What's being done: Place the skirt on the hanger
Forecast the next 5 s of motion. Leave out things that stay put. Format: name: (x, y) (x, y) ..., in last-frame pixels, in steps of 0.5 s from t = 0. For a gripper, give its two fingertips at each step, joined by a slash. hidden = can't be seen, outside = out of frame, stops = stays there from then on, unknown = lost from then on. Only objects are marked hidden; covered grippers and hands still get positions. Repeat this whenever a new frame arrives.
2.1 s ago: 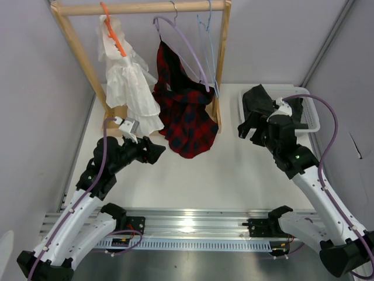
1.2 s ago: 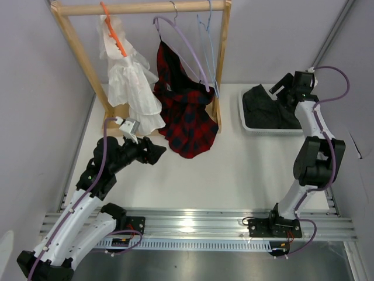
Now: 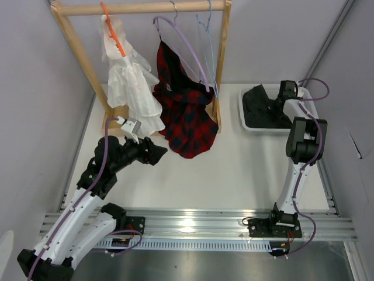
dark grey dotted skirt: (271, 109) (271, 104) (275, 96) (275, 84) (270, 88) (263, 104) (235, 122) (234, 119) (235, 120) (233, 120) (229, 120)
robot's left gripper: (154, 143)/(167, 149) (154, 143)/(167, 149) (154, 143)/(166, 149) (154, 144)/(167, 149) (154, 144)/(166, 149) (156, 143)/(168, 150) (181, 161)/(189, 169) (181, 155)/(192, 163) (191, 158)/(199, 169) (196, 160)/(202, 173) (198, 162)/(207, 173)
robot's right gripper: (273, 112)/(273, 112) (281, 87)/(281, 87) (287, 68)/(287, 68) (294, 41)/(294, 41) (294, 32)/(294, 32) (285, 52)/(285, 52) (257, 77)/(257, 77) (252, 75)/(252, 75) (253, 72)/(253, 72) (245, 73)/(245, 73) (241, 74)/(241, 74)

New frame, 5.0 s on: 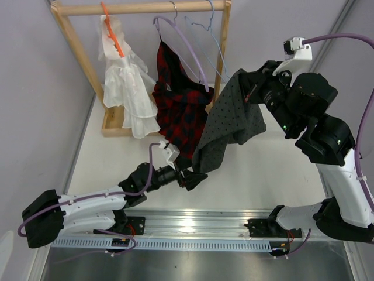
dark grey dotted skirt: (230, 119) (227, 121) (208, 164) (203, 179) (203, 180) (203, 180) (203, 180) (203, 178) (207, 155) (205, 124) (202, 156)
robot's left gripper: (198, 162)/(207, 174) (199, 162)/(199, 162) (183, 153)/(183, 153) (181, 174)/(181, 174) (182, 179)/(182, 179) (183, 179)/(183, 179) (183, 179)/(183, 179) (179, 177)/(179, 177) (173, 135)/(173, 135) (166, 106)/(166, 106) (170, 166)/(170, 166)
robot's right gripper: (241, 73)/(241, 73) (244, 75)/(244, 75) (252, 133)/(252, 133) (244, 155)/(258, 159) (236, 165)/(244, 169) (226, 176)/(235, 181) (226, 176)/(233, 180) (234, 166)/(234, 166) (247, 118)/(247, 118) (249, 93)/(249, 93) (246, 151)/(246, 151)

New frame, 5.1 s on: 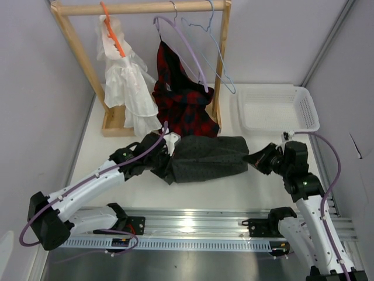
dark grey dotted skirt: (202, 159) (204, 164) (204, 160) (203, 147) (203, 131) (201, 137) (203, 146) (205, 153) (204, 157) (204, 163) (206, 166)
robot's left gripper: (170, 171)/(170, 171) (170, 178)/(176, 181) (175, 174)/(175, 174) (159, 121)/(159, 121) (153, 124)/(153, 124) (149, 113)/(149, 113) (140, 133)/(140, 133) (162, 120)/(162, 120) (167, 126)/(167, 126) (164, 170)/(164, 170) (157, 158)/(169, 159)
robot's right gripper: (245, 158)/(245, 158) (247, 165)/(247, 165) (249, 157)/(249, 157) (257, 111)/(257, 111) (259, 113)/(259, 113) (264, 103)/(264, 103) (273, 113)/(273, 113) (260, 106)/(260, 106) (250, 117)/(250, 117) (247, 162)/(247, 162) (245, 163)/(253, 171)

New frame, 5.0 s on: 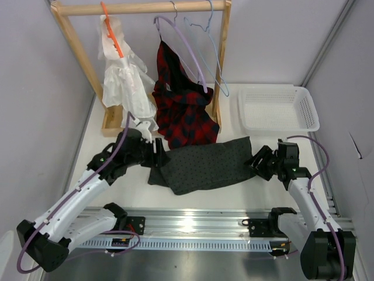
light blue wire hanger: (209, 50) (211, 49) (210, 49) (208, 50) (205, 49) (204, 49) (207, 49) (210, 48) (216, 49) (225, 60) (226, 92)
robot's left gripper: (157, 158)/(169, 159) (160, 107)/(172, 109) (158, 104)/(170, 107) (155, 108)/(167, 110) (156, 110)/(168, 112) (156, 111)/(168, 114) (152, 113)/(165, 116) (152, 113)/(165, 116) (151, 113)/(163, 116) (160, 104)/(172, 107) (190, 93)/(204, 96)
robot's right gripper: (245, 163)/(253, 171) (252, 136)/(262, 145) (229, 61)/(242, 61) (214, 58)/(227, 56) (222, 54)/(234, 53) (203, 48)/(215, 46) (203, 53)/(206, 53) (209, 52)/(209, 52) (214, 44)/(214, 44) (227, 57)/(227, 57) (226, 96)/(226, 96)

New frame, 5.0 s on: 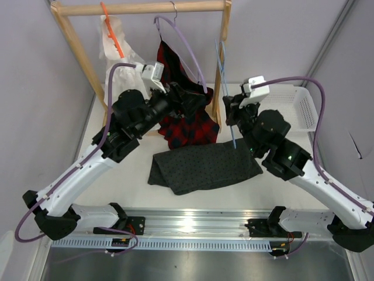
light blue wire hanger: (226, 91) (229, 104) (235, 104) (242, 104) (241, 104) (240, 105) (249, 101) (247, 100) (232, 119) (206, 153) (209, 179)
robot's left gripper: (190, 93)/(204, 96) (209, 97)/(224, 98) (220, 96)/(235, 97) (218, 95)/(235, 97) (228, 91)/(245, 93) (233, 89)/(246, 90) (241, 89)/(241, 89) (239, 88)/(239, 88) (229, 105)/(229, 105) (204, 143)/(204, 143) (212, 174)/(212, 174)
robot's right gripper: (226, 96)/(226, 96) (229, 107)/(229, 107) (236, 108)/(236, 108) (240, 108)/(240, 108) (240, 109)/(240, 109) (238, 110)/(238, 110) (236, 112)/(236, 112) (243, 112)/(266, 111) (265, 118)/(285, 122) (262, 134)/(275, 140) (251, 153)/(261, 157)

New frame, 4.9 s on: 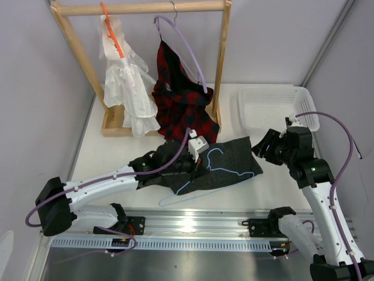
light blue wire hanger: (208, 179) (212, 180) (214, 180) (214, 180) (214, 180) (214, 179) (214, 177) (211, 173) (208, 170) (205, 168) (203, 166)
robot's left gripper: (209, 171)/(209, 171) (216, 172)/(216, 172) (216, 170)/(216, 170) (215, 169)/(215, 169) (215, 170)/(215, 170) (215, 170)/(215, 170) (215, 167)/(215, 167) (210, 163)/(210, 163) (207, 160)/(207, 160) (202, 157)/(202, 157) (200, 155)/(200, 155)
robot's right gripper: (253, 148)/(264, 153) (247, 164)/(255, 168) (246, 172)/(252, 175) (245, 176)/(251, 179) (244, 175)/(250, 178) (247, 173)/(247, 173) (249, 169)/(249, 169) (249, 165)/(249, 165) (249, 160)/(249, 160) (249, 158)/(249, 158) (250, 157)/(250, 157)

